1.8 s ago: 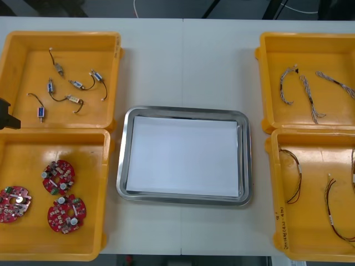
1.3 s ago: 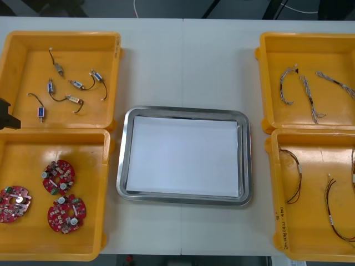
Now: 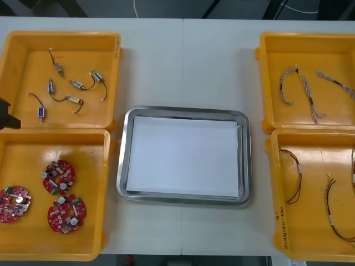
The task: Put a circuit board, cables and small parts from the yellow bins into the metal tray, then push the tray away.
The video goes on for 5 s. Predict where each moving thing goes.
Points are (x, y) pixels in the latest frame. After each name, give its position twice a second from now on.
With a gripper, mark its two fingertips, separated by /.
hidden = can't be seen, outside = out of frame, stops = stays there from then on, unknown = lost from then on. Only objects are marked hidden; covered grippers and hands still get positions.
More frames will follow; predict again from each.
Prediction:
left gripper: (20, 122)/(19, 128) (20, 122)/(19, 128) (20, 122)/(19, 128) (20, 122)/(19, 128) (21, 123)/(20, 129) (20, 128)/(19, 134) (13, 137)/(12, 144) (16, 153)/(8, 160) (19, 169)/(4, 175) (23, 181)/(3, 187) (29, 186)/(7, 191)

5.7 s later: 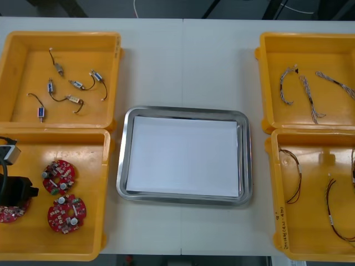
round red circuit board: (13, 204) (13, 204) (13, 204) (11, 203) (5, 200) (2, 196) (6, 187) (11, 178) (29, 168) (64, 158) (100, 158)
red, black and yellow cable: (354, 176) (354, 176) (354, 176) (354, 176) (354, 173) (354, 166) hidden hidden (352, 136) (348, 144) (349, 144)
left gripper: (37, 192)/(14, 196) (33, 198)/(11, 202) (30, 199)/(13, 202) (25, 198)/(12, 201) (19, 195)/(6, 198) (16, 190)/(3, 193) (21, 181)/(7, 184) (28, 171)/(14, 175) (47, 162)/(32, 165) (81, 153)/(67, 155) (118, 154)/(103, 155)
right gripper: (353, 174)/(354, 181) (347, 178)/(354, 185) (345, 180)/(354, 187) (348, 181)/(354, 186) (352, 183)/(354, 186) outside outside outside outside (347, 150)/(352, 157) (349, 149)/(353, 155)

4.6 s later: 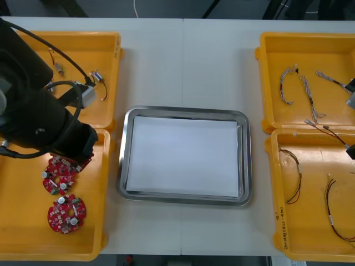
round red circuit board: (71, 156) (107, 158) (134, 162) (146, 168) (150, 172) stops
red, black and yellow cable: (347, 145) (349, 144) (351, 143) (351, 143) (351, 143) (351, 143) (344, 142) (335, 141) (327, 140) (278, 142) (230, 154)
left gripper: (88, 151)/(74, 154) (125, 154)/(110, 156) (151, 159)/(137, 160) (163, 166)/(149, 167) (166, 170)/(153, 171) (169, 171)/(151, 172) (159, 160)/(136, 161) (144, 147)/(120, 149) (129, 134)/(103, 136) (102, 113)/(75, 116) (76, 101)/(51, 103)
right gripper: (347, 150)/(352, 157) (350, 148)/(354, 155) (352, 148)/(354, 154) (352, 148)/(354, 154) (352, 148)/(354, 154) (352, 148)/(354, 154) (346, 146)/(349, 153) (337, 145)/(341, 151) (329, 143)/(334, 149) (280, 146)/(284, 154) (228, 161)/(231, 167)

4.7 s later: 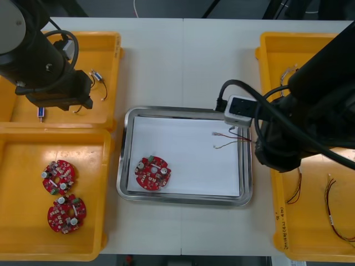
red, black and yellow cable: (255, 143) (213, 162) (211, 166) (208, 170) stops
small blue solenoid with black wire: (39, 108) (39, 108) (39, 108) (39, 108) (39, 108) (39, 108) (41, 108) (42, 108) (38, 102) (50, 100) (76, 105)
left gripper: (90, 105)/(64, 108) (66, 98)/(42, 100) (55, 97)/(32, 99) (44, 97)/(22, 98) (47, 101)/(26, 102) (51, 106)/(31, 107) (49, 110)/(36, 110) (47, 110)/(39, 109) (43, 104)/(35, 103) (54, 103)/(46, 102) (80, 108)/(72, 107)
right gripper: (257, 149)/(260, 157) (209, 168)/(212, 175) (207, 172)/(209, 177) (206, 175)/(205, 180) (206, 173)/(203, 183) (208, 169)/(204, 184) (212, 154)/(219, 170) (230, 120)/(248, 130) (267, 78)/(291, 83) outside outside

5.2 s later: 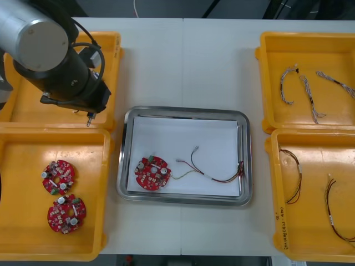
small blue solenoid with black wire: (92, 111) (130, 121) (141, 130) (143, 133) stops
left gripper: (96, 114)/(88, 112) (135, 123)/(126, 122) (146, 133)/(138, 132) (148, 136)/(140, 135) (152, 137)/(138, 136) (153, 135)/(133, 134) (145, 124)/(123, 123) (125, 103)/(100, 104) (98, 86)/(74, 89) (73, 81)/(49, 83) (60, 78)/(38, 80)
right gripper: outside outside outside outside outside (344, 67)/(354, 70) (341, 71)/(354, 74) (333, 71)/(353, 74) (332, 71)/(351, 74) (330, 73)/(348, 76) (325, 72)/(343, 76)

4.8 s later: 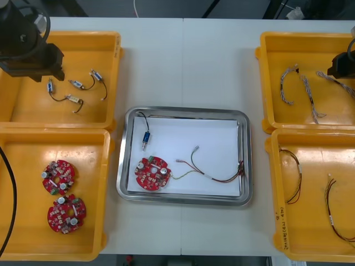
small blue solenoid with black wire: (52, 90) (52, 90) (52, 90) (52, 90) (51, 90) (49, 89) (47, 86) (49, 80) (66, 82) (82, 84) (97, 86)
gray twisted cable: (338, 84) (338, 84) (338, 84) (338, 83) (339, 84) (342, 89) (345, 94) (347, 98) (348, 97) (349, 97) (343, 97)
left gripper: (62, 78)/(38, 80) (59, 78)/(37, 79) (57, 79)/(36, 80) (56, 85)/(37, 85) (54, 87)/(45, 86) (52, 85)/(43, 85) (50, 82)/(41, 81) (52, 76)/(43, 75) (68, 78)/(60, 77) (84, 80)/(76, 78) (99, 82)/(91, 81)
right gripper: (328, 73)/(346, 76) (321, 70)/(338, 74) (315, 68)/(332, 73) (313, 74)/(328, 79) (314, 77)/(327, 81) (315, 80)/(324, 83) (319, 82)/(324, 85) (327, 81)/(332, 85) (330, 77)/(335, 81) (333, 73)/(338, 77) (330, 74)/(343, 78)

